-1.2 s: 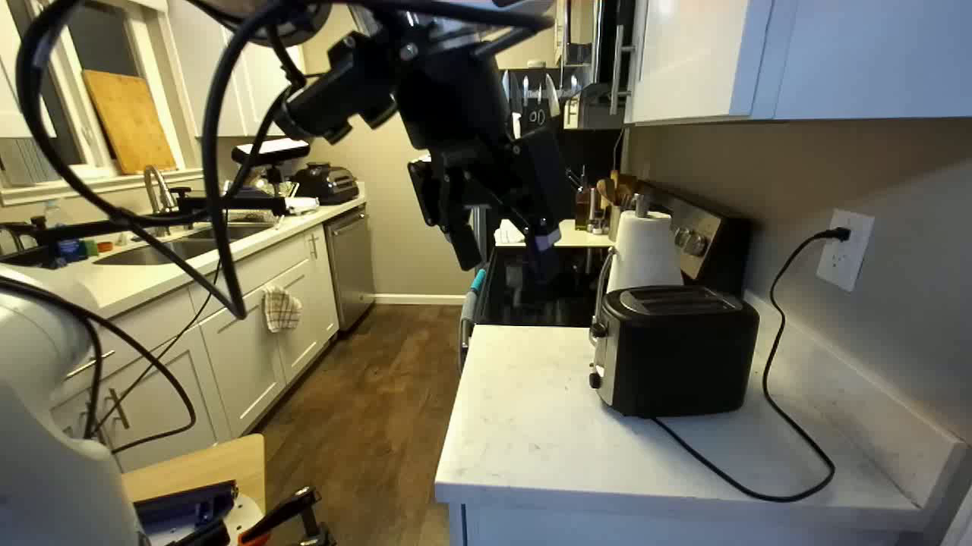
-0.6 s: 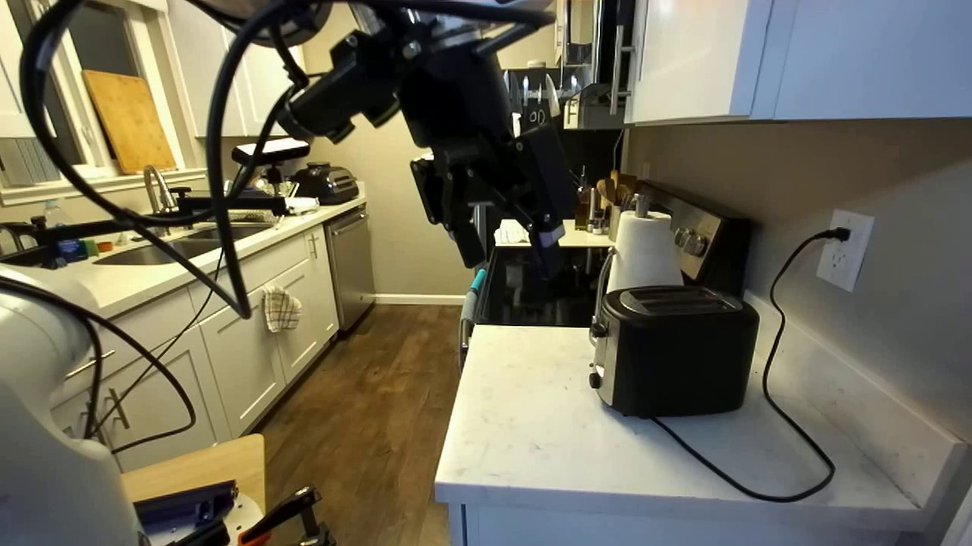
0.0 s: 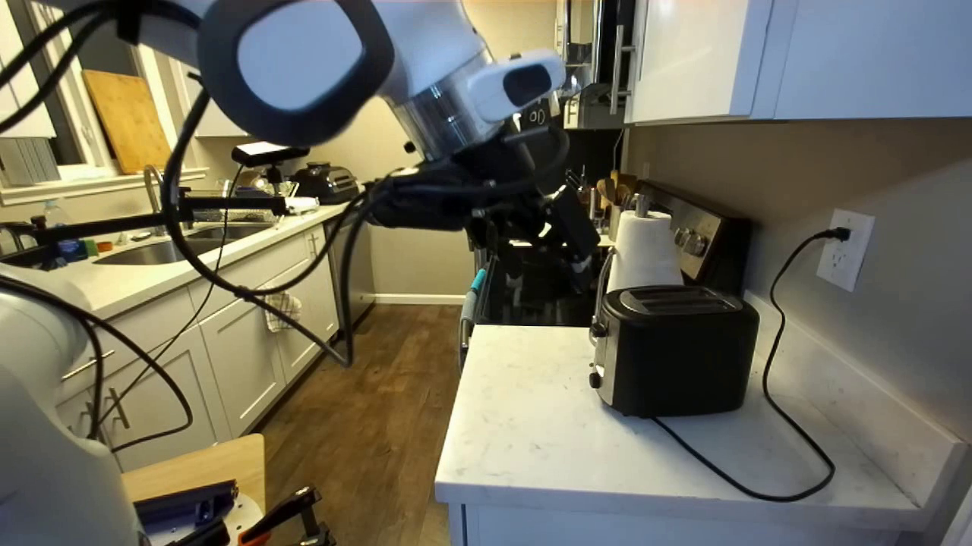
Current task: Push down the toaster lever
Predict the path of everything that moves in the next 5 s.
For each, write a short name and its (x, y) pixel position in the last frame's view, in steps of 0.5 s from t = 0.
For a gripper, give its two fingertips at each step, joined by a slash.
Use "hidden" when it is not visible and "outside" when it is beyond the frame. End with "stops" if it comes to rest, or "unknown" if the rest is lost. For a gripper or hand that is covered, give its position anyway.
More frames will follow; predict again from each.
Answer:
gripper: (582, 287)/(522, 276) (584, 316)/(536, 298) (599, 324)/(557, 301) (599, 320)/(560, 296) (577, 304)/(540, 282) (577, 305)/(540, 283) (569, 293)/(549, 280) (583, 305)/(582, 304) (600, 320)/(600, 319) (604, 327)/(604, 327) (602, 337)/(601, 337)

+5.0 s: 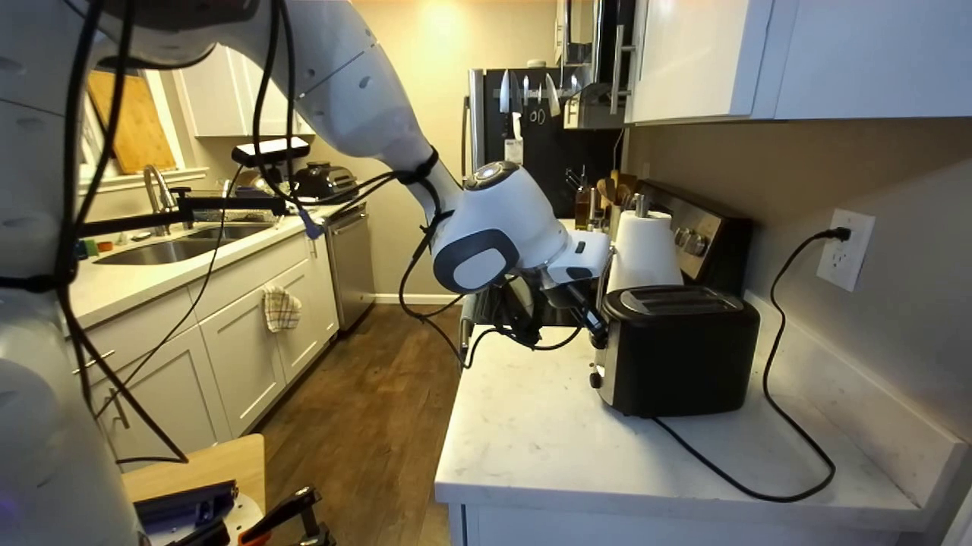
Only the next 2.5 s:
black toaster lever: (598, 341) (597, 357) stops
gripper: (602, 337)/(601, 337) (599, 353)/(599, 353) (599, 362)/(599, 362) (600, 363)/(600, 362) (596, 351)/(596, 351) (548, 323)/(547, 322)

